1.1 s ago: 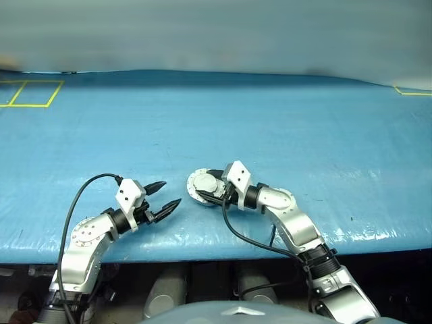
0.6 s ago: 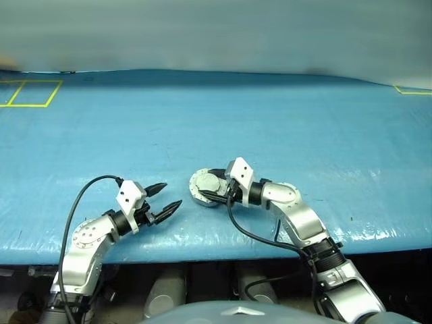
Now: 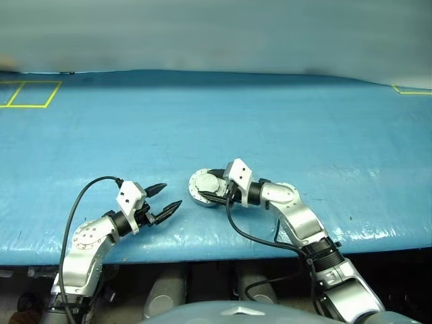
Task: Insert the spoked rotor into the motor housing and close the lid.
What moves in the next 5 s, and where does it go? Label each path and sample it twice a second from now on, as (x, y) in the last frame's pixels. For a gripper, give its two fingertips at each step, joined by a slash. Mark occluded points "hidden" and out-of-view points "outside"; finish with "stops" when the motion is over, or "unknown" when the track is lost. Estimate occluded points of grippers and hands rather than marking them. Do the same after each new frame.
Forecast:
left gripper: (167, 184)/(182, 200) (168, 184)/(183, 200) (169, 184)/(184, 199) (173, 179)/(185, 190) (184, 179)/(188, 182) (190, 183)/(192, 184) (194, 183)/(195, 185) stops
right gripper: (198, 192)/(207, 171) (197, 192)/(206, 171) (197, 192)/(206, 171) (197, 192)/(205, 171) (197, 192)/(206, 171) (197, 192)/(207, 172) (196, 194)/(208, 171) (202, 188)/(218, 168) (215, 179)/(229, 175) (216, 184)/(221, 187) (218, 186)/(220, 189)

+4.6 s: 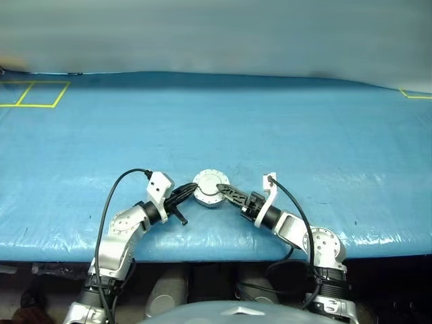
round silver lid: (211, 186) (209, 185) (211, 176) (214, 150) (208, 138) (196, 146) (183, 154) (149, 151) (95, 142) (80, 153) (82, 156)
round silver motor housing: (211, 190) (209, 189) (211, 180) (215, 154) (208, 141) (196, 148) (184, 155) (150, 154) (96, 147) (82, 158) (85, 160)
left gripper: (196, 184)/(198, 185) (194, 185)/(196, 186) (185, 172)/(186, 175) (179, 157)/(180, 161) (176, 147)/(177, 156) (181, 144)/(180, 153) (185, 141)/(184, 150) (152, 138)/(153, 148) (94, 132)/(98, 144) (80, 139)/(86, 155) (32, 134)/(45, 154)
right gripper: (216, 185)/(219, 189) (218, 186)/(220, 189) (222, 178)/(224, 182) (226, 152)/(228, 159) (221, 140)/(223, 147) (210, 146)/(213, 153) (199, 153)/(202, 158) (200, 161)/(209, 162) (206, 169)/(222, 163) (203, 173)/(219, 166) (205, 167)/(221, 159)

